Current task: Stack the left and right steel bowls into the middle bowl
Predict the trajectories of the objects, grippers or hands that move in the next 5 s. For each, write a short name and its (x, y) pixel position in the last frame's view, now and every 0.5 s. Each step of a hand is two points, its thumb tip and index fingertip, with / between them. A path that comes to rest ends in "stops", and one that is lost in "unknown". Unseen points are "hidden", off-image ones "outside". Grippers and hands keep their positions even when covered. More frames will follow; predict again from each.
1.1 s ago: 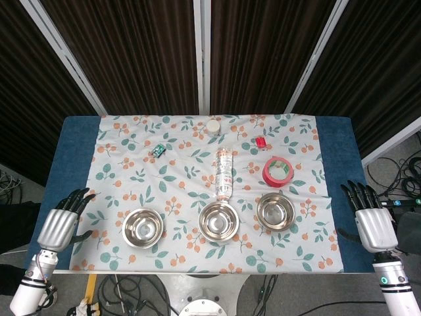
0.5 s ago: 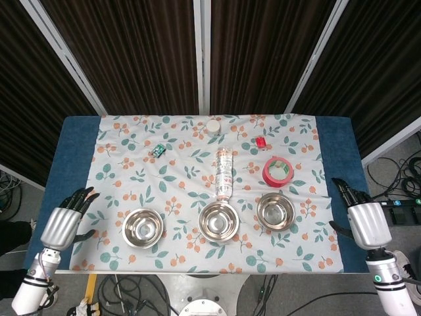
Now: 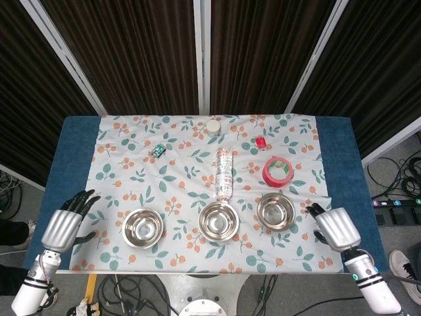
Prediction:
steel bowl: (276, 211) (276, 211) (276, 211) (275, 211) (273, 209) (258, 207) (228, 211) (216, 218) (218, 221) stops
left robot hand: (95, 233)/(101, 197) (94, 233)/(99, 196) (92, 232)/(96, 195) (91, 232)/(95, 195) (91, 231)/(94, 194) (89, 230)/(91, 193) (85, 228)/(86, 191) (84, 228)/(84, 191) (95, 237)/(100, 204) (118, 254)/(133, 233) (131, 252)/(144, 241)
right robot hand: (314, 232)/(307, 208) (292, 233)/(281, 212) (283, 232)/(272, 213) (279, 231)/(269, 215) (276, 229)/(267, 214) (259, 227)/(251, 212) (231, 230)/(223, 216) (223, 233)/(215, 219) (244, 220)/(234, 200) (281, 196)/(272, 169) (293, 193)/(286, 167)

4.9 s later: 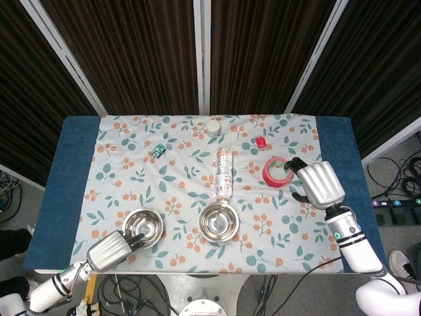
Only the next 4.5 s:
steel bowl: (143, 228) (143, 228) (143, 228) (144, 228) (147, 229) (157, 226) (195, 223) (218, 221) stops
left robot hand: (130, 254)/(144, 243) (134, 246)/(146, 236) (137, 246)/(146, 236) (139, 246)/(148, 235) (141, 246)/(150, 234) (151, 245)/(161, 232) (188, 242)/(197, 228) (211, 240)/(219, 227) (209, 232)/(218, 221) (200, 223)/(212, 210)
right robot hand: (292, 194)/(285, 167) (298, 193)/(291, 166) (303, 191)/(297, 164) (309, 190)/(305, 163) (314, 191)/(310, 163) (319, 187)/(317, 159) (336, 178)/(340, 148) (349, 175)/(356, 146) (354, 176)/(362, 147) (356, 177)/(365, 149)

